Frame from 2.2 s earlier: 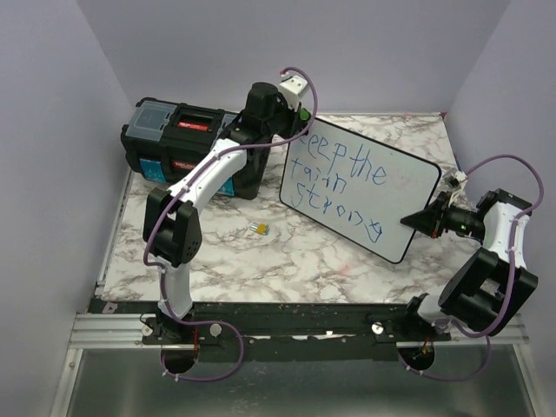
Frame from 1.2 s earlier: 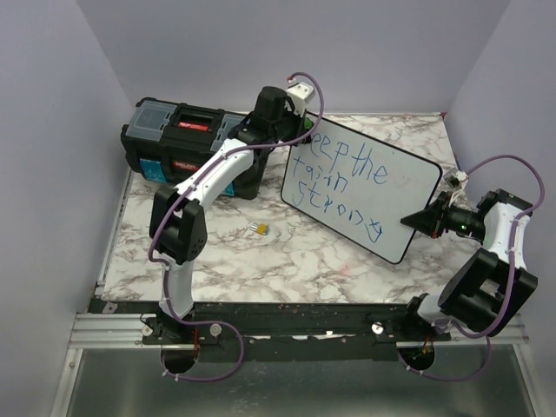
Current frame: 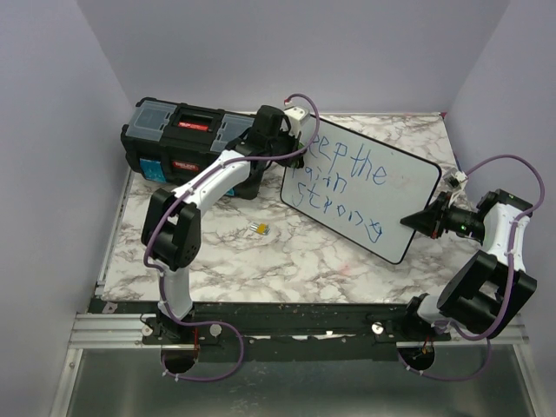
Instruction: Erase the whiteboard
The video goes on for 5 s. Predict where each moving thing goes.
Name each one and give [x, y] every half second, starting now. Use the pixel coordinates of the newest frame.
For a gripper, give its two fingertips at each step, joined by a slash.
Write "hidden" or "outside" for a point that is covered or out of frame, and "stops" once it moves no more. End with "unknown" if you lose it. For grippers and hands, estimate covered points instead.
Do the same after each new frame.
green and black eraser: [298, 154] [300, 154] [301, 159] [304, 155] [309, 145] [309, 148] [312, 142] [313, 144] [312, 152] [314, 161] [318, 160]
robot's left gripper: [298, 156]/[298, 157] [300, 157]/[301, 157] [304, 134]/[304, 134] [300, 166]/[300, 166] [310, 131]/[311, 131] [303, 161]/[303, 161] [313, 133]/[313, 133] [305, 160]/[305, 160] [316, 139]/[316, 139] [308, 165]/[308, 165] [320, 166]/[320, 166]

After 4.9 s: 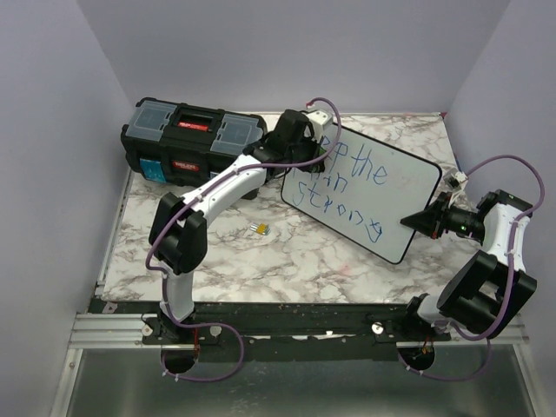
green and black eraser: [319, 159] [317, 159] [319, 150] [321, 155] [324, 144] [322, 149] [320, 154] [322, 151] [325, 149] [324, 149] [319, 164]
robot's left gripper: [318, 161]/[318, 161] [313, 158]/[314, 158] [320, 149]/[320, 149] [319, 157]/[319, 157] [319, 151]/[319, 151] [313, 141]/[313, 141] [317, 153]/[317, 154] [319, 141]/[319, 142] [318, 156]/[318, 156] [320, 145]/[321, 145] [312, 161]/[312, 161]

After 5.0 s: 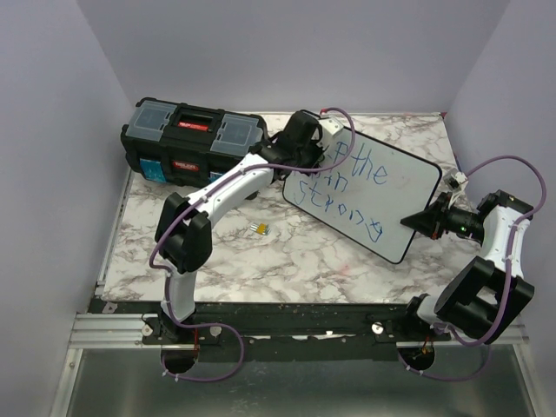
green and black eraser: [319, 165] [326, 157] [325, 166] [325, 163] [328, 164] [331, 165] [335, 160] [339, 151] [336, 162] [341, 156] [339, 166]
robot's left gripper: [311, 161]/[312, 161] [322, 155]/[322, 155] [319, 166]/[319, 166] [321, 162]/[321, 162] [321, 167]/[322, 168] [331, 153]/[331, 153] [326, 167]/[326, 167] [336, 147]/[336, 147] [331, 161]/[331, 162] [337, 155]/[337, 155] [334, 168]/[335, 169]

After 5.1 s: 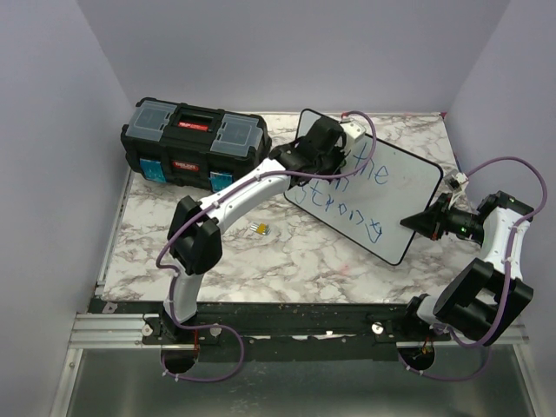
green and black eraser: [338, 169] [343, 163] [339, 161] [333, 159] [327, 172] [329, 181] [326, 181] [324, 180] [325, 182] [322, 168] [324, 171]
robot's left gripper: [334, 168]/[334, 168] [346, 156]/[346, 156] [334, 173]/[334, 173] [333, 149]/[333, 149] [323, 177]/[323, 177] [327, 180]/[328, 180] [327, 187]/[327, 187] [326, 185]/[326, 185] [322, 181]/[322, 181] [320, 169]/[320, 169] [325, 171]/[325, 171]

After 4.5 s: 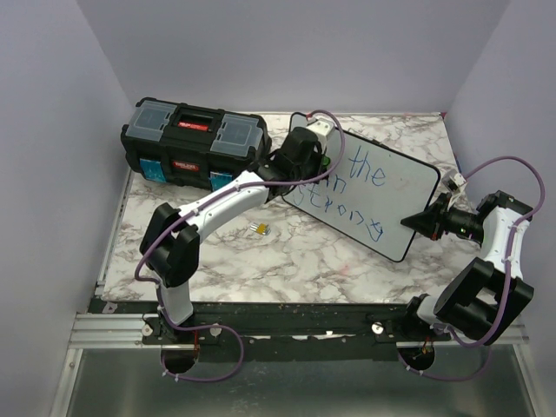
green and black eraser: [322, 168] [324, 171] [327, 175] [329, 179] [327, 182] [335, 178] [336, 179] [335, 181] [330, 179] [335, 178] [343, 165]
robot's left gripper: [320, 168]/[320, 168] [325, 172]/[325, 172] [317, 172]/[317, 172] [328, 181]/[328, 181] [321, 182]/[321, 182] [331, 181]/[331, 181] [329, 177]/[329, 177] [333, 183]/[333, 183] [334, 184]/[334, 184] [333, 182]/[333, 183] [342, 160]/[342, 160]

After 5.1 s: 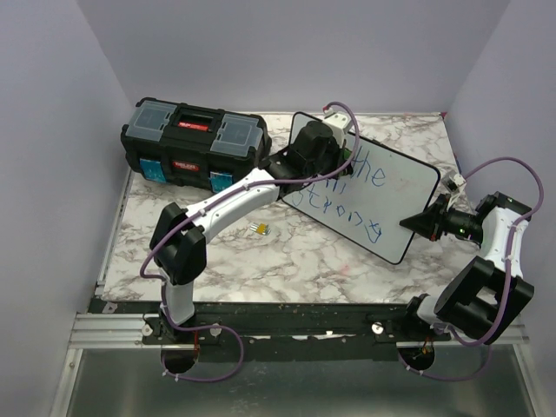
green and black eraser: [345, 162] [349, 164] [353, 165] [354, 167] [352, 178] [361, 165] [355, 182] [367, 166] [357, 183] [359, 180] [360, 172]
robot's left gripper: [345, 164]/[345, 164] [346, 171]/[347, 171] [348, 171]/[348, 171] [352, 168]/[352, 168] [350, 181]/[350, 181] [359, 164]/[359, 164] [351, 186]/[351, 186] [363, 166]/[363, 167] [355, 184]/[355, 184] [367, 159]/[367, 159] [356, 177]/[356, 177]

